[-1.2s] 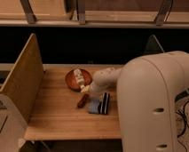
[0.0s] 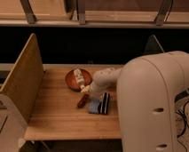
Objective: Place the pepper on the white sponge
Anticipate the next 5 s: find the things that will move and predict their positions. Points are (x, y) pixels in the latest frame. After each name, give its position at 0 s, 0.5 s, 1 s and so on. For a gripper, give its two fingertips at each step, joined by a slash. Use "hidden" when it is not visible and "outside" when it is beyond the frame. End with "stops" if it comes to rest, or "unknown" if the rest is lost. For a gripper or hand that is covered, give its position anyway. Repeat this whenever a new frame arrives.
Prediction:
robot's right gripper: (82, 94)/(99, 100) (82, 93)/(99, 98) (77, 95)/(96, 97) (72, 99)/(90, 100) (68, 101)/(86, 101) (70, 102)/(84, 102) (75, 101)/(79, 101) (80, 98)/(81, 98) (89, 94)/(90, 94) (96, 98)/(97, 98) (98, 101)/(100, 102)

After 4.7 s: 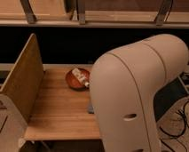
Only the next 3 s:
robot's right gripper: (97, 99)/(99, 100) (97, 102)/(99, 102) (97, 102)/(99, 103) (97, 102)/(99, 103) (97, 102)/(99, 103) (96, 101)/(101, 103) (91, 99)/(106, 105)

